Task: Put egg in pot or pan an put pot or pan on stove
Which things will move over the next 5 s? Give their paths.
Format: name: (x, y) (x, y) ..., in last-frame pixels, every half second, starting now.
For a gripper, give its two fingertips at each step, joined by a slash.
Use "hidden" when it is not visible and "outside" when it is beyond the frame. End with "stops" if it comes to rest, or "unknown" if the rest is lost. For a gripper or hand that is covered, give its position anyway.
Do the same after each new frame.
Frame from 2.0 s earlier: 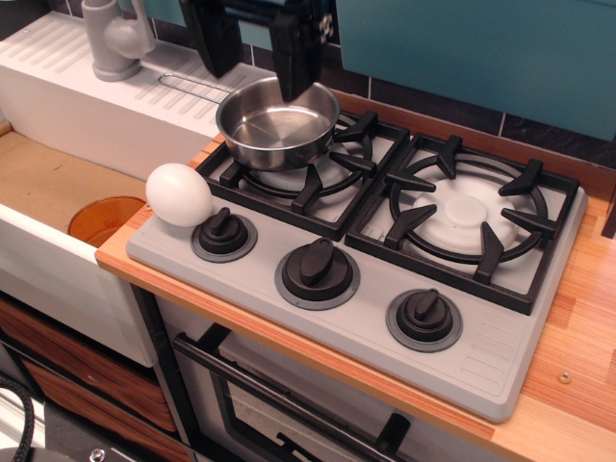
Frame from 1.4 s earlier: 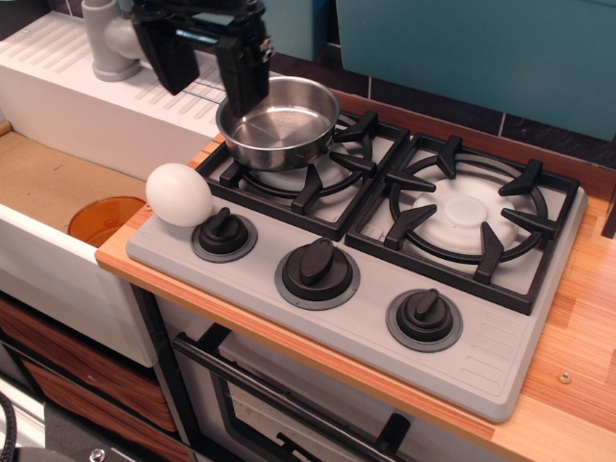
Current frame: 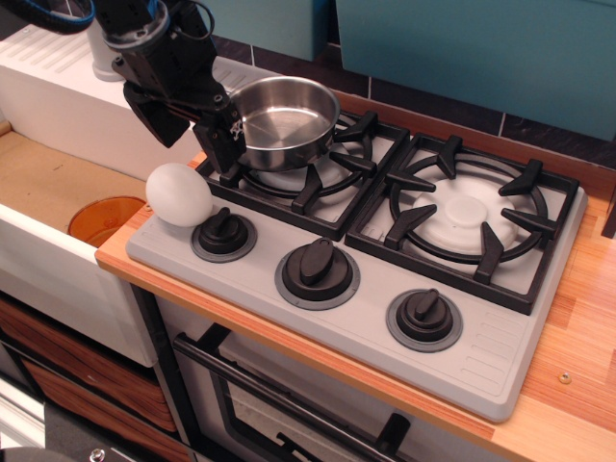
white egg: (179, 194) (179, 194) (179, 194) (165, 198) (168, 199) (175, 199) (180, 197) (184, 183) (186, 127) (216, 80) (242, 78)
black robot gripper: (168, 145)/(224, 172) (152, 154)/(207, 184) (148, 158)/(203, 187) (142, 174)/(196, 203) (138, 195)/(192, 223) (137, 212)/(192, 239) (148, 203)/(203, 229) (157, 184)/(213, 209) (155, 128)/(218, 153) (184, 81)/(247, 105) (209, 78)/(269, 102)

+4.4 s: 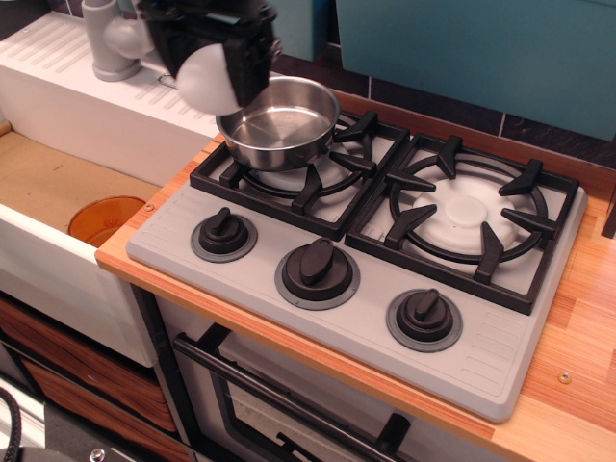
white egg: (211, 80) (237, 78) (255, 82) (263, 96) (271, 109) (271, 106) (269, 114) (266, 115) (264, 110) (263, 116) (252, 135)
small steel pan with wire handle: (274, 122) (274, 122) (274, 122) (274, 122) (273, 122) (273, 122) (273, 122) (273, 122) (273, 122) (273, 123) (256, 144)
black robot gripper: (179, 82)/(243, 106) (204, 79)/(264, 103) (223, 74)/(282, 99) (233, 68)/(295, 92) (243, 62)/(307, 86) (259, 104)/(323, 130) (273, 121)/(337, 147) (281, 130)/(345, 157) (287, 138)/(349, 167) (289, 152)/(346, 181) (295, 169)/(324, 186)

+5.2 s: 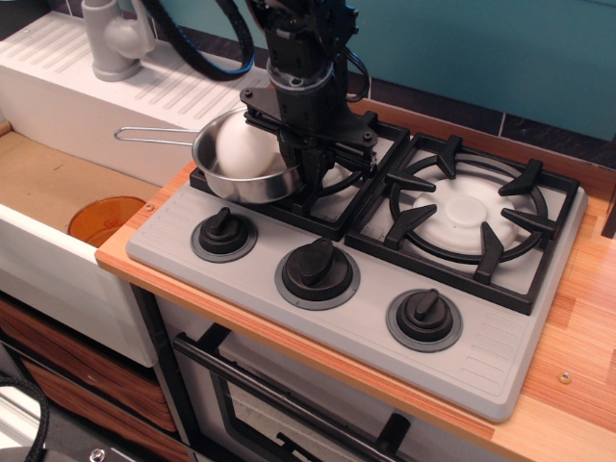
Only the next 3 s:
white egg: (246, 145) (238, 121) (287, 133) (336, 146) (385, 158) (402, 166) (408, 169)
small steel pan with wire handle: (247, 154) (250, 137) (299, 141) (349, 146) (398, 150) (420, 163) (433, 171)
black robot gripper: (297, 177)/(314, 188) (305, 160)/(318, 168) (355, 165)/(369, 174) (406, 171)/(419, 179) (456, 176)/(470, 184) (455, 182)/(498, 198) (441, 171)/(520, 200)

